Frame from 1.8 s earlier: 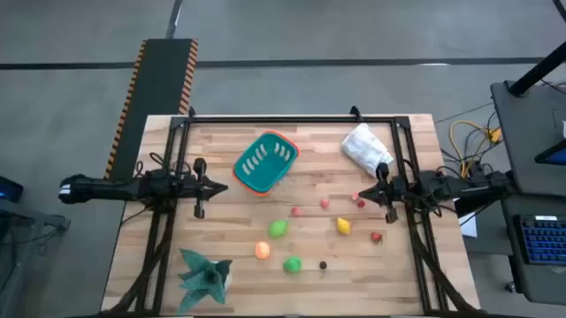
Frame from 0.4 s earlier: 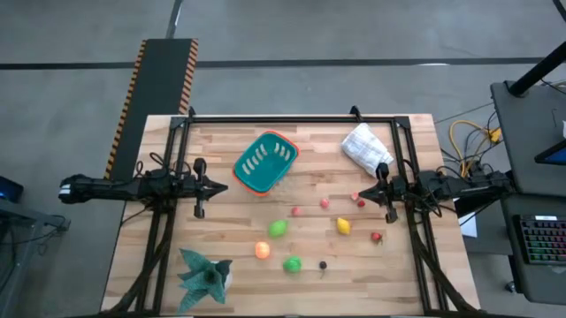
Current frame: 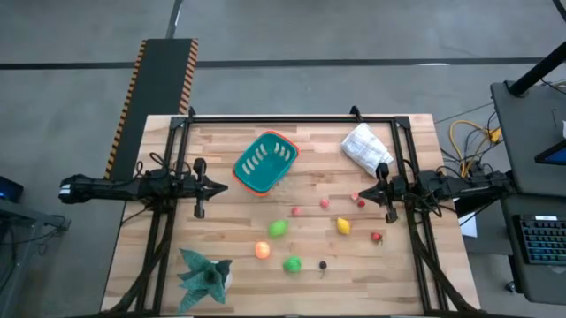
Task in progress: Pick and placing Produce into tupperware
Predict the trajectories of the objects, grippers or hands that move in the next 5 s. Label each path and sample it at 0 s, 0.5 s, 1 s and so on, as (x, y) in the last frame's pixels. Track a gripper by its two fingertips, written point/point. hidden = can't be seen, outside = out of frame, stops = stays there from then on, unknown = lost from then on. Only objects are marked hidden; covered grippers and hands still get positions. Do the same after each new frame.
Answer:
robot's left gripper: (227, 188)/(227, 188) (227, 188)/(227, 188) (227, 188)/(227, 188) (227, 188)/(227, 188) (227, 188)/(227, 188) (227, 188)/(227, 188) (221, 180)/(221, 180) (205, 165)/(205, 165) (197, 161)/(197, 161) stops
robot's right gripper: (359, 194)/(359, 194) (359, 194)/(359, 194) (359, 194)/(359, 194) (359, 194)/(359, 194) (359, 194)/(359, 194) (366, 185)/(366, 185) (362, 179)/(362, 169) (350, 179)/(354, 168) (348, 177)/(356, 169) (353, 183)/(362, 178) (350, 197)/(358, 191)

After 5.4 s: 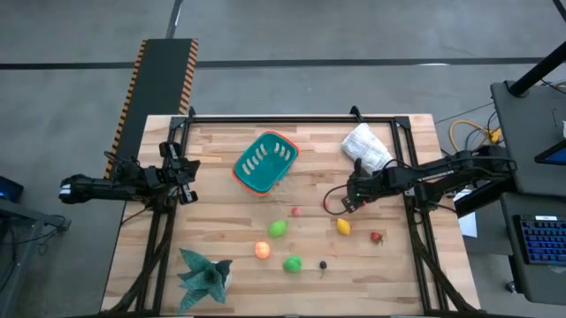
robot's right gripper: (350, 199)/(358, 194) (350, 200)/(358, 195) (352, 198)/(354, 197) (314, 175)/(315, 174) (287, 159)/(288, 158) (284, 154)/(285, 153) (284, 156)/(288, 150) (304, 173)/(307, 164) (325, 201)/(326, 191) (324, 209)/(325, 200) (322, 211)/(324, 202)

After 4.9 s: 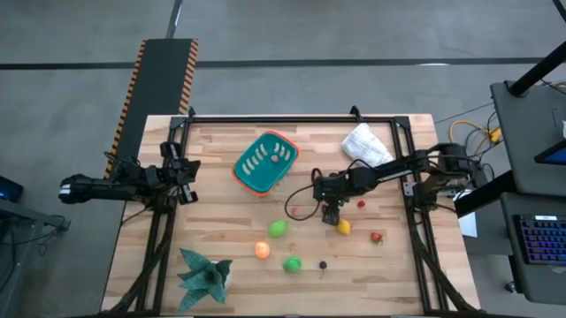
small pink fruit: (325, 203) (324, 204) (307, 181) (291, 158) (280, 153) hidden (282, 163) stops
robot's right gripper: (323, 211)/(324, 202) (322, 210)/(323, 203) (314, 204)/(314, 202) (286, 162)/(286, 160) (280, 156)/(281, 154) (284, 160)/(287, 152) (327, 166)/(334, 153) (356, 186)/(367, 180) (355, 203)/(365, 198) stops

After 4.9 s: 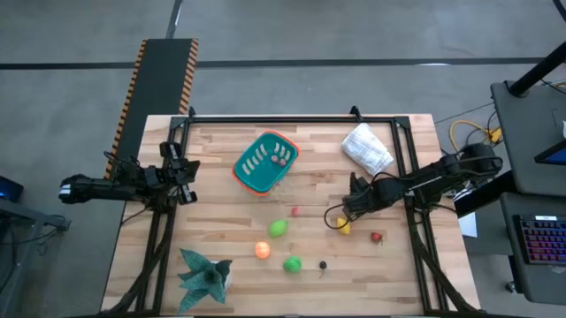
red raspberry: hidden hidden hidden (306, 171) (292, 161) (279, 154) (273, 159) stops
robot's right gripper: (356, 206)/(365, 201) (359, 204)/(363, 202) (341, 197)/(344, 194) (302, 170)/(304, 167) (282, 159)/(284, 155) (280, 158)/(284, 152) (307, 167)/(312, 156) (367, 205)/(370, 193) (376, 225)/(389, 214) (365, 236)/(380, 229) (368, 239)/(383, 231)

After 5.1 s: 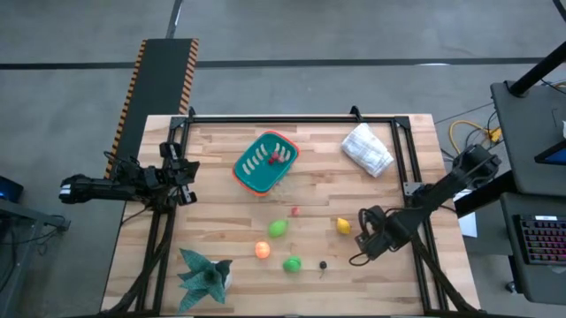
red strawberry: hidden hidden hidden (350, 196) (325, 180) (294, 159) (279, 150) (281, 156) (286, 160) stops
robot's right gripper: (368, 239)/(383, 231) (369, 239)/(382, 232) (374, 237)/(380, 234) (355, 205)/(360, 202) (310, 184)/(314, 179) (289, 154)/(292, 150) (278, 154)/(281, 149) (279, 157)/(285, 149) (300, 173)/(304, 158) (344, 199)/(348, 182) (344, 205)/(361, 193)

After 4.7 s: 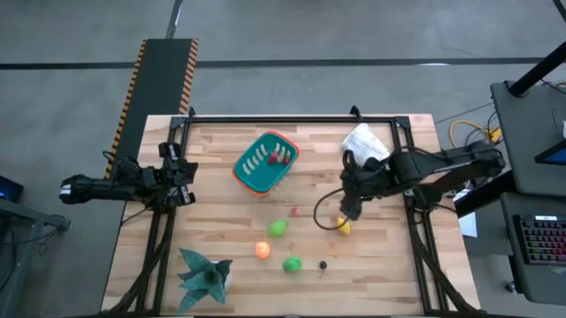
yellow lemon: (343, 226) (343, 226) hidden hidden hidden (296, 193) (284, 153) (278, 149) (277, 155) (275, 162) (274, 161)
robot's right gripper: (342, 200)/(353, 183) (344, 214)/(360, 203) (338, 231)/(353, 218) (335, 233)/(349, 222) (337, 227)/(345, 220) (289, 196)/(296, 187) (278, 158)/(284, 151) (275, 155)/(280, 148) (276, 159)/(285, 147) (294, 187)/(299, 170) (294, 213)/(297, 196)

